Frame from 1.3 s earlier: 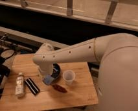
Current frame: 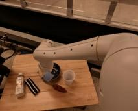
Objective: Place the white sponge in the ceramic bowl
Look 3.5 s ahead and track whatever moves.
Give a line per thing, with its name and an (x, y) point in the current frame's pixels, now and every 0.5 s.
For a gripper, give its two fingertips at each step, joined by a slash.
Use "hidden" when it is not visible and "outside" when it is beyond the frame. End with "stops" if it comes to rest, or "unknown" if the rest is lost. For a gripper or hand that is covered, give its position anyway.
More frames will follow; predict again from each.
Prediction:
pale bluish-white sponge: (48, 76) (50, 73) (52, 70) (53, 67) (53, 67) (54, 67) (53, 69) (53, 71)
robot's right gripper: (43, 76)/(50, 71) (49, 68)/(50, 67) (51, 63)/(56, 61) (51, 65)/(53, 63) (49, 66)/(55, 63) (48, 67)/(55, 63) (45, 69)/(57, 62) (46, 69)/(55, 64)

